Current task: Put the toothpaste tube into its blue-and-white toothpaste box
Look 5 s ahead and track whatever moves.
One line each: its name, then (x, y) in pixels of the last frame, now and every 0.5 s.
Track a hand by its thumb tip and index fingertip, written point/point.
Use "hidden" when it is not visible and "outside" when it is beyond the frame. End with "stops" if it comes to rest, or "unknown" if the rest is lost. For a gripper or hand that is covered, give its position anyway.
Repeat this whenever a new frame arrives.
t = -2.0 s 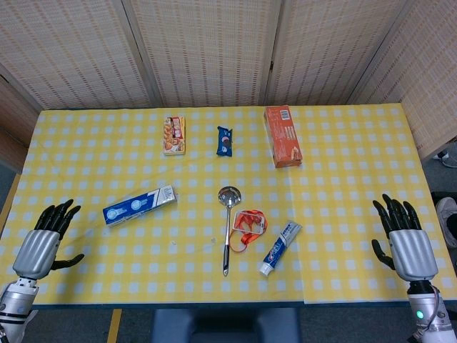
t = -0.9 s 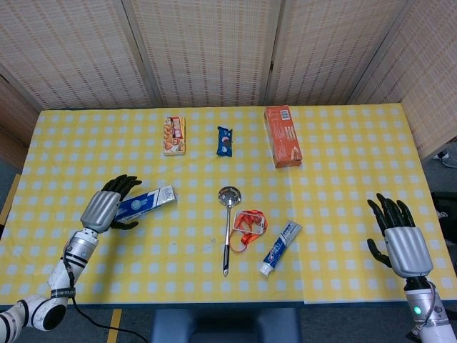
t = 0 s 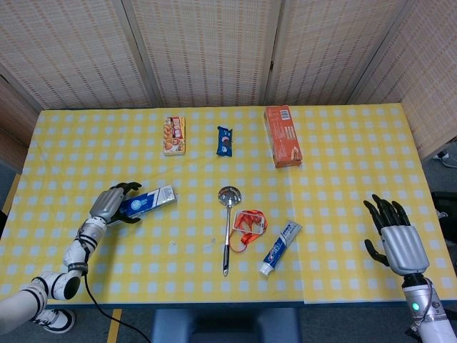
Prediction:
blue-and-white toothpaste box: (140, 206) (139, 204) (140, 204) (139, 209) (132, 208) (125, 205) (120, 204) (116, 203) (116, 203) (126, 206) (144, 214)
toothpaste tube with white cap: (281, 248) (281, 248) (281, 248) (281, 248) (281, 248) (281, 248) (281, 248) (285, 249) (287, 242) (286, 228) (280, 201)
left robot hand: (140, 219)/(141, 186) (139, 214)/(140, 190) (141, 214)/(138, 191) (139, 221)/(136, 196) (131, 221)/(128, 195) (125, 219)/(121, 193) (121, 217)/(117, 191) (117, 216)/(112, 190) (116, 216)/(111, 190) (127, 220)/(122, 193) (146, 229)/(141, 200)
right robot hand: (366, 240)/(364, 202) (365, 243)/(362, 204) (365, 246)/(362, 207) (347, 250)/(333, 215) (313, 253)/(295, 233) (285, 256)/(274, 250) (279, 263)/(266, 255) (277, 266)/(264, 257) (280, 258)/(268, 248) (285, 243)/(275, 227) (288, 207)/(280, 191)

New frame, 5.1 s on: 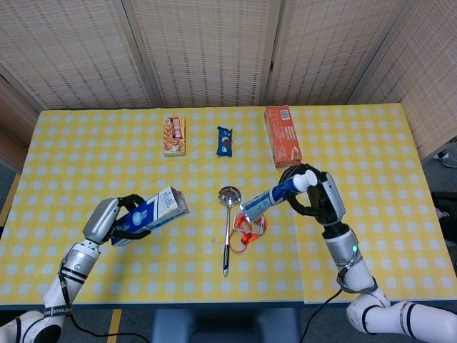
blue-and-white toothpaste box: (149, 217) (173, 224) (172, 217) (174, 218) (177, 220) (177, 220) (176, 219) (178, 219) (181, 219) (181, 215) (179, 212)
toothpaste tube with white cap: (278, 194) (252, 181) (250, 181) (248, 180) (244, 179) (239, 181) (237, 181) (233, 181) (229, 182) (222, 186) (216, 190)
left robot hand: (150, 232)/(145, 202) (174, 240)/(170, 210) (174, 233)/(169, 203) (175, 234)/(171, 204) (178, 236)/(173, 206) (179, 235)/(174, 205) (177, 234)/(173, 205) (179, 234)/(175, 205) (183, 235)/(178, 205) (181, 230)/(176, 201) (180, 227)/(175, 198)
right robot hand: (288, 197)/(281, 183) (267, 176)/(257, 168) (265, 174)/(254, 167) (263, 172)/(253, 165) (259, 170)/(248, 164) (254, 171)/(242, 166) (252, 171)/(241, 165) (245, 171)/(235, 165) (238, 175)/(229, 166) (233, 182)/(224, 172) (227, 188)/(220, 177)

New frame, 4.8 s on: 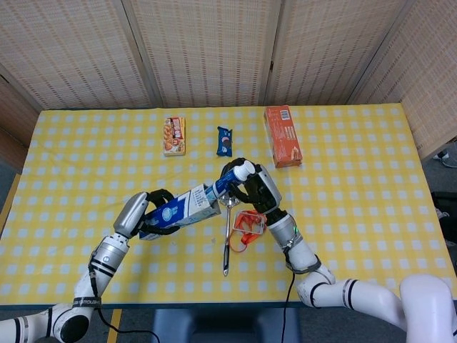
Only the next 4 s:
blue-and-white toothpaste box: (179, 212) (180, 212) (179, 208) (175, 204) (167, 204) (160, 214) (155, 221) (152, 227) (153, 230)
toothpaste tube with white cap: (220, 187) (211, 194) (198, 199) (190, 202) hidden hidden hidden hidden hidden
left robot hand: (179, 227)/(174, 199) (182, 227)/(176, 197) (179, 223)/(173, 194) (175, 220)/(168, 190) (167, 219)/(160, 190) (161, 228)/(155, 200) (156, 233)/(152, 208) (152, 238)/(148, 215) (151, 241)/(151, 211)
right robot hand: (230, 186)/(222, 174) (223, 192)/(216, 180) (222, 195)/(211, 179) (229, 197)/(217, 170) (243, 203)/(239, 158) (268, 217)/(264, 171) (303, 226)/(296, 183) (319, 229)/(314, 187) (321, 230)/(317, 188)

